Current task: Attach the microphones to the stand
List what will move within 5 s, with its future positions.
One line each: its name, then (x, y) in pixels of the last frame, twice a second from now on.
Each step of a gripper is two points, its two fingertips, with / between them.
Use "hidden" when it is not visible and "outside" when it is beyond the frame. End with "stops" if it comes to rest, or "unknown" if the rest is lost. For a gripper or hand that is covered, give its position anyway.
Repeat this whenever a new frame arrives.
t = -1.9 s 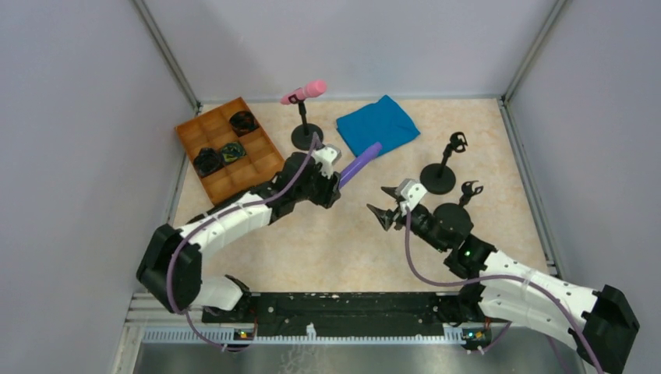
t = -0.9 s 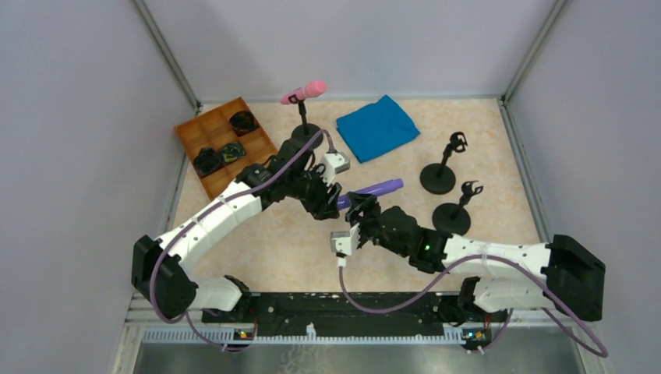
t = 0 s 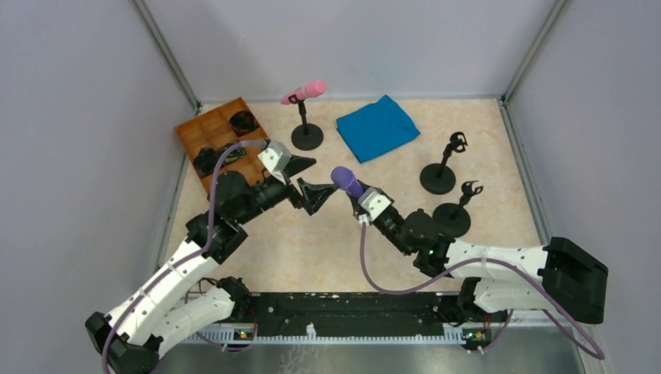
purple microphone: (351, 186) (349, 190) (339, 191) (336, 194) (335, 198) (337, 201) (337, 202) (336, 202) (335, 202) (334, 201) (361, 181)
robot's left gripper: (317, 160)/(338, 184) (328, 149)/(346, 175) (341, 158)/(354, 185) (344, 161)/(353, 181) (347, 161)/(354, 179) (351, 167)/(357, 184) (352, 169)/(357, 186) (352, 169)/(357, 187) (352, 171)/(357, 188) (350, 168)/(357, 187) (336, 161)/(350, 191)
robot's right gripper: (349, 189)/(357, 181) (335, 189)/(342, 182) (325, 191)/(330, 183) (319, 197)/(324, 190) (319, 197)/(326, 188) (321, 193)/(333, 177) (322, 194)/(332, 179) (321, 204)/(332, 184) (325, 203)/(332, 187) (326, 196)/(330, 188) (353, 175)/(360, 169)

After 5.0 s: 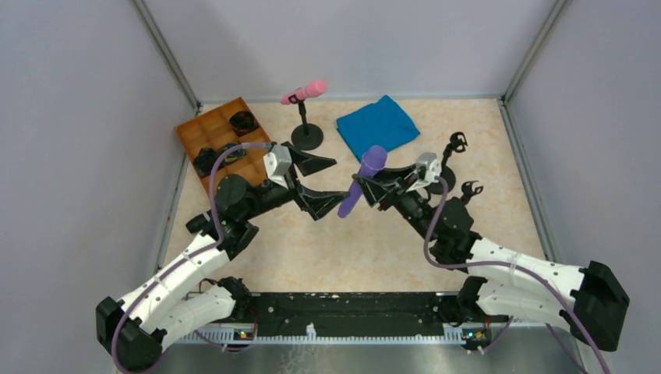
purple microphone: (362, 180) (368, 169) (366, 168) (368, 171) (399, 165) (485, 165) (497, 163) (495, 158) (494, 154) (492, 156) (489, 159)
black microphone stand: (456, 210) (456, 210) (456, 210) (456, 210) (456, 210) (456, 210) (456, 210) (456, 210) (456, 210) (455, 212) (444, 217)
robot's left gripper: (337, 162)/(350, 192) (350, 178)/(357, 204) (356, 191)/(358, 203) (357, 194)/(358, 206) (346, 166)/(360, 192) (354, 153)/(372, 171) (388, 158)/(399, 175) (438, 187)/(444, 210) (460, 179)/(467, 202) (476, 196)/(479, 209) (460, 200)/(463, 207)
robot's right gripper: (357, 172)/(364, 166) (362, 166)/(367, 160) (357, 167)/(361, 160) (355, 168)/(360, 161) (384, 156)/(393, 149) (485, 148)/(497, 147) (492, 157)/(505, 158) (496, 143)/(510, 143) (482, 137)/(497, 135) (482, 139)/(496, 137) (478, 142)/(492, 140)

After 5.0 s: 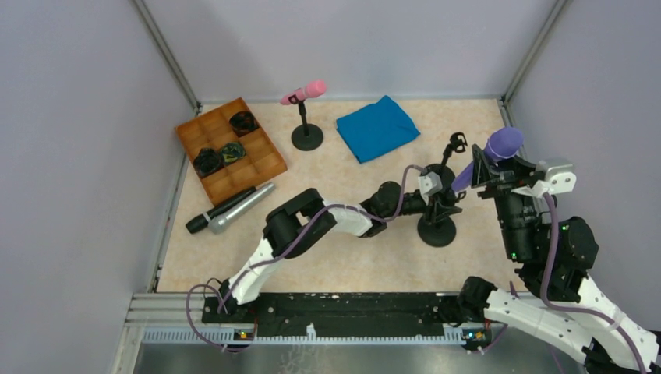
purple microphone: (489, 159) (476, 158) (454, 158) (450, 159) (439, 161) (436, 163) (432, 164) (427, 165) (422, 166) stops
black microphone stand: (442, 218) (372, 206) (333, 190) (327, 193) (326, 196) (326, 196) (326, 196) (326, 196) (326, 196) (328, 197) (331, 199)
robot's left gripper: (458, 200)/(461, 208) (382, 183)/(388, 189) (329, 169)/(338, 170) (314, 169)/(338, 168) (311, 184)/(338, 194) (313, 177)/(331, 191) (324, 174)/(337, 187) (326, 179)/(336, 188) (327, 178)/(336, 188) (327, 176)/(334, 183) (331, 175)/(335, 181)
robot's right gripper: (477, 142)/(491, 140) (466, 143)/(480, 141) (441, 144)/(454, 140) (438, 145)/(452, 141) (427, 148)/(440, 144) (422, 150)/(435, 146) (420, 153)/(432, 148) (416, 154)/(428, 149) (409, 155)/(420, 150) stops

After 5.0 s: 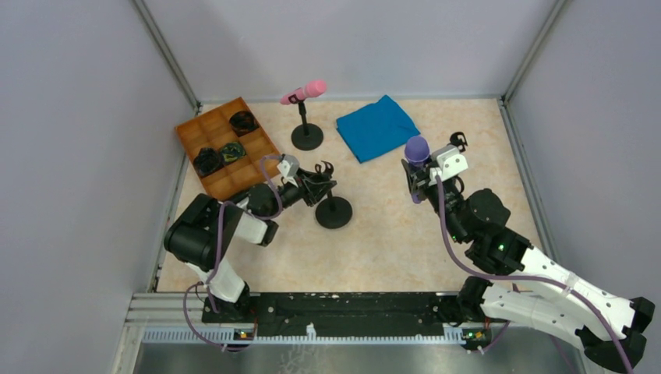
purple microphone: (417, 167) (402, 174) (384, 175) (383, 177) (382, 178) (381, 179) stops
robot's left gripper: (331, 175)/(336, 181) (339, 183)/(342, 188) (339, 190)/(341, 196) (332, 186)/(336, 194) (328, 186)/(337, 200) (328, 185)/(337, 198) (326, 193)/(335, 203) (325, 187)/(335, 198) stops
robot's right gripper: (405, 157)/(417, 152) (390, 170)/(400, 162) (364, 173)/(372, 163) (369, 173)/(377, 162) (368, 175)/(376, 164) (367, 176)/(375, 166) (366, 177)/(374, 167) (363, 179)/(371, 169) stops

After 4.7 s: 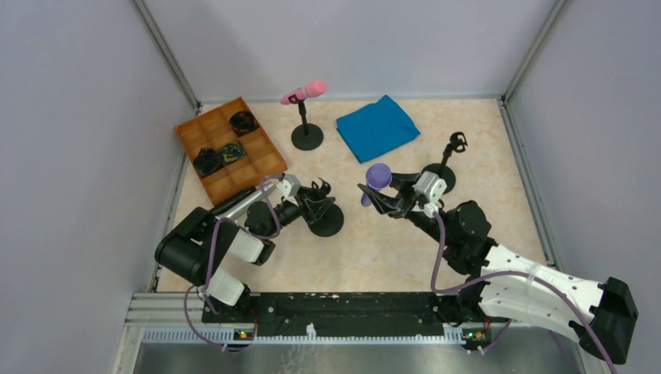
purple microphone: (376, 183) (378, 181) (379, 178) (369, 174) (353, 175) (342, 179) (339, 176) (337, 180) (337, 185) (334, 181) (331, 174)
black microphone stand: (325, 211) (330, 211) (335, 213) (335, 217) (334, 219) (333, 219) (333, 220) (333, 221) (334, 222) (331, 221) (327, 219)
robot's left gripper: (328, 190)/(335, 197) (333, 189)/(338, 195) (337, 189)/(341, 195) (340, 195)/(343, 200) (339, 197)/(342, 202) stops
robot's right gripper: (361, 181)/(369, 170) (361, 181)/(369, 170) (367, 174)/(376, 164) (356, 173)/(364, 162) (333, 179)/(339, 167) (326, 182)/(331, 170) (323, 177)/(329, 165) (323, 181)/(329, 169) (323, 185)/(330, 174) (319, 183)/(325, 171) (321, 178)/(327, 167)

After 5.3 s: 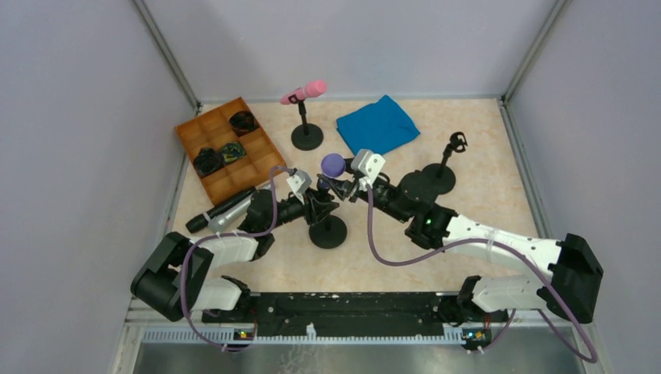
purple microphone: (330, 170) (325, 166) (323, 164) (322, 162) (323, 160) (323, 158) (322, 158) stops
robot's right gripper: (319, 174)/(325, 164) (314, 171)/(321, 161) (312, 171)/(318, 161) (312, 167)/(319, 158) (313, 165)/(320, 156) (313, 164)/(321, 156) (312, 164)/(319, 156) stops

